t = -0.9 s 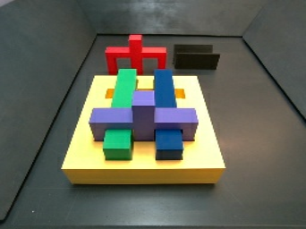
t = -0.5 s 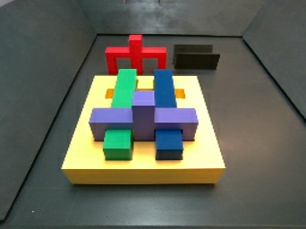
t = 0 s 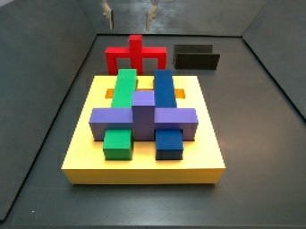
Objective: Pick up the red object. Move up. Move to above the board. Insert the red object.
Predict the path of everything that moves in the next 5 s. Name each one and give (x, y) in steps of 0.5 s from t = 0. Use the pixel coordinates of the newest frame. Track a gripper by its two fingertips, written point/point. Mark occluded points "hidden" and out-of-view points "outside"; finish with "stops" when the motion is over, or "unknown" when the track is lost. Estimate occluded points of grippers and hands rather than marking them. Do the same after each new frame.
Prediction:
red three-pronged block: (136, 55) (136, 55) (136, 55) (136, 55) (134, 55) (132, 54) (132, 55) (131, 49) (127, 20) hidden (141, 0)
robot gripper: (112, 29)/(148, 31) (116, 38)/(151, 39) (118, 44)/(153, 45) (116, 46)/(151, 47) (119, 45)/(144, 46) (124, 45)/(139, 45) (124, 46)/(139, 46) (122, 39)/(138, 39) outside outside outside

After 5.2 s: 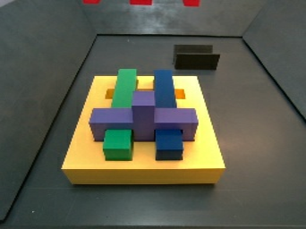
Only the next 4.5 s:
red three-pronged block: (141, 0) (147, 0) (156, 14) (152, 48) (149, 62) (146, 69) (144, 70) (145, 70) (145, 72) (144, 74)
robot gripper: outside outside outside (141, 39)/(165, 42) (139, 46)/(162, 49) (136, 55)/(159, 57) (134, 56)/(157, 58) (135, 56)/(158, 58) (135, 58)/(158, 60) (135, 60)/(157, 62)

